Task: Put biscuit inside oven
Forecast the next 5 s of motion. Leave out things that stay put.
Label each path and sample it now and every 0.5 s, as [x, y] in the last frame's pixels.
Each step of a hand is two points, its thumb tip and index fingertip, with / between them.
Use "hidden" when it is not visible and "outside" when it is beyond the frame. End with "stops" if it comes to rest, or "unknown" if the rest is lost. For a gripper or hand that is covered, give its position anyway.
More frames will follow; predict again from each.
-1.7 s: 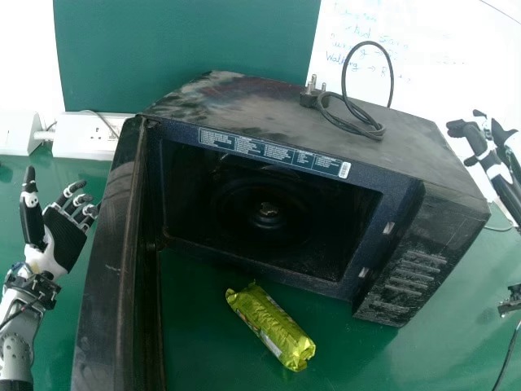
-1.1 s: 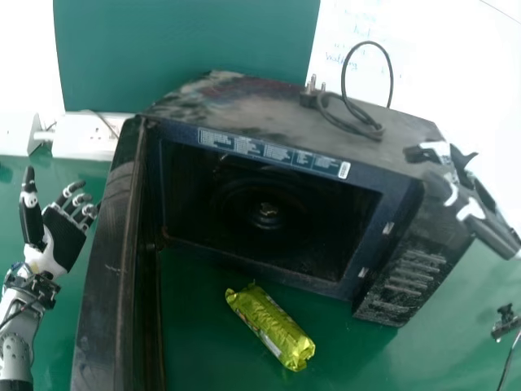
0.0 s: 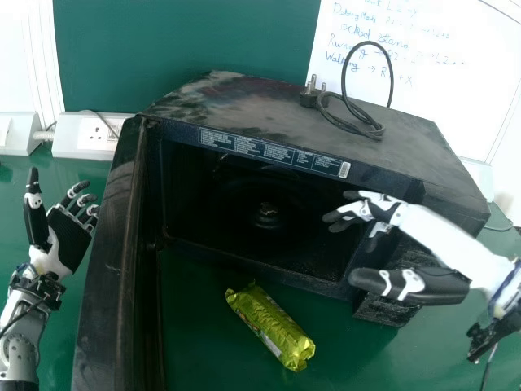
right robot hand: [351, 278]/[323, 218] [323, 297]/[315, 248] [295, 317]/[306, 279] [282, 321]/[303, 281] [270, 324]/[300, 284] [262, 328]/[298, 289] [259, 330]/[295, 295] [256, 332]/[292, 302] [256, 335]/[291, 308] stops

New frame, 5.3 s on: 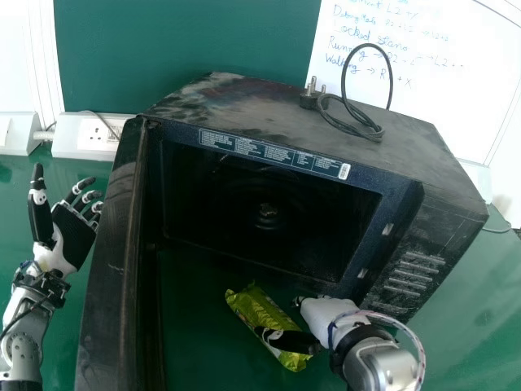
green biscuit packet: [270, 327] [270, 327] [270, 327] [270, 327] [270, 327] [273, 323] [275, 321] [277, 318] [280, 319] [289, 310] [295, 295]
right robot hand: [255, 330]/[291, 305] [252, 327]/[292, 301] [250, 338]/[291, 305] [246, 343]/[290, 307] [244, 345]/[289, 307] [254, 332]/[288, 306] [259, 322]/[288, 304] [262, 317]/[290, 302] [265, 318]/[295, 303] [273, 305]/[303, 294] [279, 290]/[309, 280]

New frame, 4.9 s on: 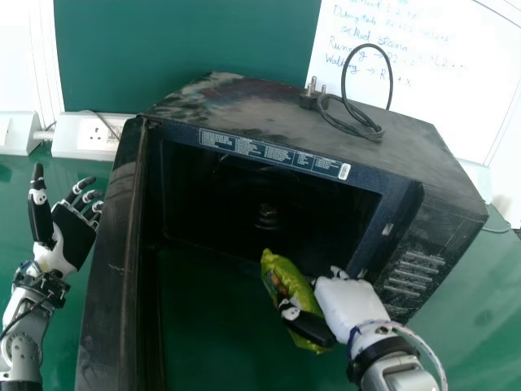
green biscuit packet: [296, 301] [293, 272] [276, 240] [256, 222] [247, 213] [255, 210] [263, 195] [267, 188] [264, 182] [258, 186] [249, 196]
right robot hand: [279, 296]/[309, 285] [278, 267]/[309, 259] [264, 236]/[296, 226] [243, 218]/[275, 208] [234, 209]/[264, 200] [243, 208]/[269, 197] [252, 195]/[278, 184] [256, 187]/[281, 177] [254, 180]/[277, 171] [248, 185]/[274, 173] [241, 198]/[269, 181]

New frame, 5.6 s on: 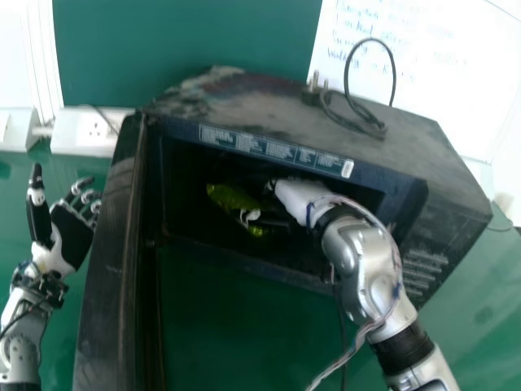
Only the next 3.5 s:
black microwave oven door: [121, 270] [121, 270] [121, 270] [121, 270] [121, 270] [169, 270] [253, 254] [275, 230]
left robot hand: [37, 164]/[93, 179] [38, 163]/[94, 179] [39, 163]/[95, 180] [41, 162]/[96, 180] [62, 170]/[104, 185] [90, 186]/[124, 198] [121, 210]/[150, 217] [127, 217]/[155, 222]
right robot hand: [232, 213]/[265, 191] [277, 198]/[306, 171] [322, 183]/[347, 152] [367, 169]/[388, 133] [456, 126]/[455, 108] [503, 111]/[493, 103] [516, 114]/[506, 109] [517, 115]/[506, 110]

